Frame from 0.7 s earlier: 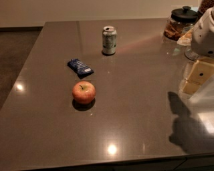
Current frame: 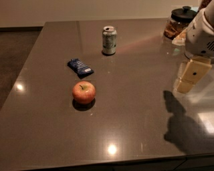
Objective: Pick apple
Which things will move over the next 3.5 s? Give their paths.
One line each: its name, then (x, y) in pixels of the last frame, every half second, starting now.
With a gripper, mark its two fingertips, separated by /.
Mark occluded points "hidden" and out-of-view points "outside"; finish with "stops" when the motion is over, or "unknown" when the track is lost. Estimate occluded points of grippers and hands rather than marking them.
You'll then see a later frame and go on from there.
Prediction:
red apple: (84, 93) (84, 93) (84, 93) (84, 93) (84, 93) (84, 93) (83, 90) (83, 86)
robot gripper: (178, 95)/(173, 42) (160, 96)/(156, 46) (133, 103)/(130, 56) (111, 111)/(110, 66) (96, 114)/(96, 72) (84, 115)/(85, 76) (79, 109)/(80, 77) (78, 100)/(79, 75)

